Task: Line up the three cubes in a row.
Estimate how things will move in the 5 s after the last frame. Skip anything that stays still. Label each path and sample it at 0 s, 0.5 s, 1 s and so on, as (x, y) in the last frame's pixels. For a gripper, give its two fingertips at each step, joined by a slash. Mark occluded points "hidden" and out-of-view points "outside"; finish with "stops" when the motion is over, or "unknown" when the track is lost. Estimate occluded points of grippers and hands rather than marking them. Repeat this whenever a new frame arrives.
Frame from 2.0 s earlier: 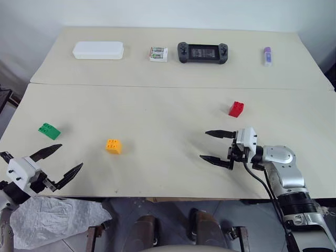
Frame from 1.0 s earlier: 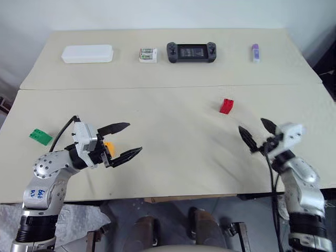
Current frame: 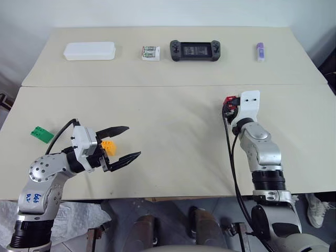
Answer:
red toy block: (230, 103) (218, 117) (205, 135) (199, 143) (202, 143) (204, 144) (205, 144) (205, 144) (202, 144) (203, 144) (205, 144)
green toy block: (42, 134) (41, 135) (41, 135) (42, 135) (45, 134) (48, 132) (49, 131) (49, 131) (43, 135) (58, 125) (116, 127)
left gripper: (129, 128)/(141, 152) (125, 132)/(136, 157) (119, 137)/(130, 163) (101, 139)/(115, 161) (69, 139)/(90, 151) (38, 140)/(66, 142) (14, 149)/(43, 144) (7, 149)/(36, 148) (36, 132)/(60, 137) (53, 124)/(66, 130) (112, 124)/(120, 133)
right gripper: (235, 103)/(224, 104) (221, 115)/(215, 121) (205, 130)/(204, 143) (197, 135)/(200, 155) (204, 137)/(207, 161) (211, 138)/(213, 167) (213, 136)/(214, 167) (209, 135)/(210, 166) (201, 130)/(200, 162) (206, 137)/(203, 167) (225, 140)/(219, 168)

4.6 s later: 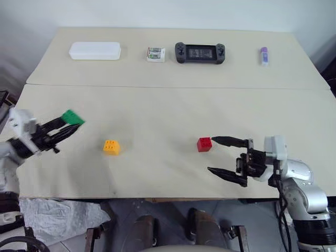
green toy block: (73, 119) (126, 129) (169, 138) (167, 141) (165, 142) (167, 142) (164, 143) (166, 142) stops
yellow toy block: (111, 147) (113, 146) (115, 145) (112, 147) (110, 147) (112, 147) (109, 149) (120, 144) (136, 135) (137, 137) (137, 139)
left gripper: (67, 118)/(80, 124) (123, 126)/(130, 135) (169, 132)/(170, 145) (152, 120)/(154, 143) (89, 128)/(101, 149) (61, 154)/(76, 170) (107, 136)/(113, 157) (121, 136)/(124, 149) (138, 129)/(139, 140) (136, 130)/(136, 145) (134, 131)/(133, 151)
right gripper: (211, 138)/(207, 168) (228, 140)/(222, 167) (241, 142)/(234, 167) (229, 140)/(223, 166) (204, 137)/(203, 166) (195, 138)/(197, 171) (205, 139)/(205, 170) (209, 142)/(207, 172) (213, 146)/(211, 175) stops

